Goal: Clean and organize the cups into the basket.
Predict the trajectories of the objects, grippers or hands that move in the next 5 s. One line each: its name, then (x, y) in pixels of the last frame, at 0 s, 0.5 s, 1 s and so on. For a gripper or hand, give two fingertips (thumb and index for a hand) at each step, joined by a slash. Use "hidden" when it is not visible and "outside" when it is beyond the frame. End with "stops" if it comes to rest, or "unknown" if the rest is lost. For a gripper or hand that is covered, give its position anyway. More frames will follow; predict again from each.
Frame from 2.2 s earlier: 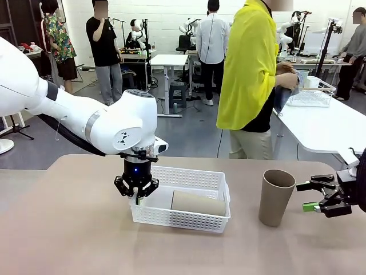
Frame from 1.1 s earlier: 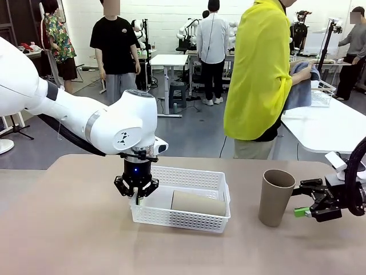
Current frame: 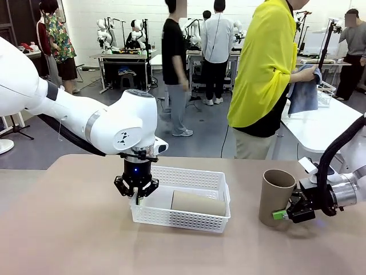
brown cup: (277, 198) (275, 197) (275, 164) (276, 141) (264, 137) (248, 154) (231, 167) (224, 168) (217, 169) (205, 169) (199, 170)
blue cloth: (304, 89) (309, 81) (309, 76) (308, 74) (307, 73) hidden (309, 77) (309, 77) (308, 78) (306, 79) hidden
hand on the left: (296, 70)/(301, 68) outside (297, 61)/(305, 56) (297, 59)/(306, 53) (294, 60)/(302, 54) outside outside outside outside outside outside
hand on the right: (315, 66)/(316, 73) (313, 58)/(320, 61) (307, 59)/(318, 67) (303, 60)/(316, 71) (299, 62)/(311, 71) outside outside outside outside outside outside
robot's right gripper: (265, 205)/(268, 212) (265, 203)/(268, 212) (264, 179)/(269, 194) (268, 136)/(272, 153) (265, 146)/(269, 163) (252, 157)/(254, 170) (238, 175)/(242, 186) (232, 173)/(236, 184) (232, 173)/(236, 184) (215, 172)/(214, 184) (208, 173)/(206, 185)

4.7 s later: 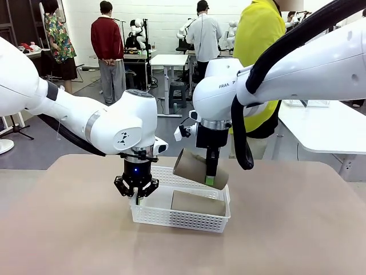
brown cup: (200, 169) (198, 171) (200, 178) (197, 186) (196, 189) stops
mint green cup: hidden hidden hidden hidden hidden hidden (295, 68) (295, 69) (300, 79) (309, 95) (299, 149)
blue cloth: (305, 79) hidden hidden hidden hidden (309, 85) (306, 85) (299, 88) (298, 92) (300, 95) (305, 98)
hand on the left: outside outside outside (304, 61)/(314, 59) (303, 61)/(313, 60) outside (287, 66)/(290, 61) (287, 66)/(290, 62) (292, 70)/(298, 68) (301, 77)/(310, 76) (307, 79)/(316, 79)
hand on the right: outside outside outside (309, 62)/(317, 66) (307, 63)/(315, 67) outside (317, 64)/(326, 69) (315, 62)/(322, 68) (317, 71)/(325, 77) (325, 86)/(334, 94) (312, 132)/(308, 141)
robot's right gripper: (210, 172)/(209, 184) (208, 174)/(206, 186) (209, 180)/(207, 192) (208, 184)/(205, 197) (208, 186)/(206, 200) (208, 174)/(206, 188) (247, 142)/(247, 156) (306, 175)/(314, 195) (341, 174)/(350, 196) (354, 185)/(363, 206) (351, 181)/(361, 203)

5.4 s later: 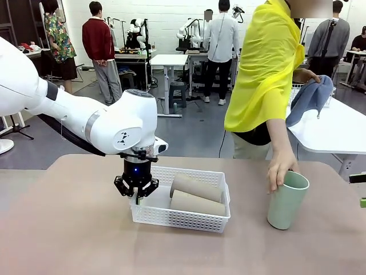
blue cloth: (310, 100) (308, 94) (292, 90) (287, 91) (288, 92) (296, 91) (305, 89) (316, 94) (328, 101) (329, 113) (328, 122)
hand on the left: (311, 81)/(320, 81) (305, 77)/(314, 76) (292, 72)/(299, 70) (288, 70)/(293, 70) (289, 69)/(296, 70) (299, 66)/(306, 67) (310, 62)/(318, 63) (311, 67)/(319, 67) (310, 74)/(317, 75) (309, 87)/(315, 88) outside
hand on the right: (297, 175)/(280, 184) (332, 122)/(337, 131) (310, 77)/(316, 85) (295, 70)/(300, 77) (298, 72)/(304, 78) (315, 75)/(319, 81) (336, 78)/(337, 85) (343, 82)/(344, 89) (347, 86)/(348, 93) (344, 102)/(344, 109) (345, 119)/(349, 124)
robot's right gripper: (351, 181)/(362, 203) (352, 181)/(362, 203) (320, 198)/(334, 221) (303, 208)/(316, 229) (303, 205)/(313, 224) (294, 208)/(303, 226) (292, 206)/(300, 224) (287, 203)/(294, 220) (279, 203)/(286, 220) (268, 208)/(272, 218) (268, 211)/(270, 215)

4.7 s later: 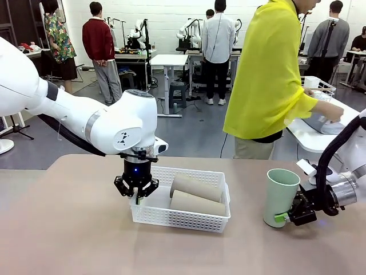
mint green cup: (281, 197) (281, 195) (283, 149) (259, 149) (235, 149) (216, 154) (205, 167) (200, 169) (201, 168) (201, 176) (202, 185)
blue cloth: (327, 120) (328, 123) (331, 124) (331, 124) (332, 124) (332, 123) (333, 123) (336, 126) stops
hand on the right: (341, 111)/(340, 119) (348, 124)/(355, 128) outside outside outside (330, 112)/(328, 115) (349, 114)/(354, 117) (344, 126)/(351, 129) (335, 119)/(341, 120) (269, 140)/(266, 145) (266, 141)/(262, 144)
robot's right gripper: (268, 210)/(271, 216) (267, 202)/(275, 217) (268, 165)/(277, 177) (269, 161)/(278, 172) (254, 169)/(265, 182) (223, 167)/(229, 175) (215, 177)/(218, 187) (212, 178)/(215, 189) (212, 176)/(214, 188) (213, 181)/(214, 195) (214, 190)/(216, 204)

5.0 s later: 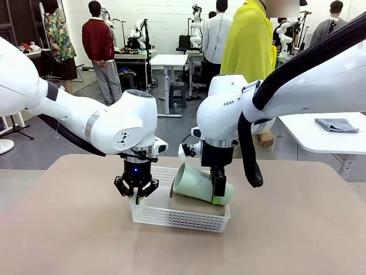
hand on the right: (266, 141)/(262, 144) (267, 140)/(262, 144) (266, 141)/(262, 144) outside outside (274, 150)/(269, 152) stops
robot's right gripper: (214, 190)/(216, 204) (212, 188)/(213, 204) (211, 184)/(212, 201) (238, 164)/(238, 179) (295, 170)/(305, 190) (302, 171)/(313, 194) (301, 171)/(312, 194) (301, 171)/(312, 194) (306, 171)/(317, 192) (354, 189)/outside outside

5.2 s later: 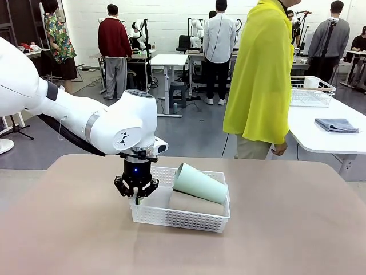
white plastic basket: (180, 199) (180, 199) (150, 186) (109, 182) (84, 180) (81, 186) (82, 188) stops
brown cup: (196, 190) (196, 190) (170, 181) (130, 176) (107, 174) (103, 177) stops
beige cup: (196, 207) (196, 206) (168, 197) (124, 192) (100, 188) (96, 192) (95, 195) stops
mint green cup: (200, 184) (200, 183) (173, 175) (132, 171) (109, 168) (102, 170) stops
robot's left gripper: (137, 205)/(135, 204) (137, 203)/(135, 203) (106, 186)/(104, 185) (68, 183)/(66, 182) (40, 183)/(38, 183) (37, 191)/(35, 191) (46, 194)/(32, 194) (47, 196)/(29, 195) (52, 190)/(24, 189) (49, 174)/(14, 175) (43, 175)/(5, 177)

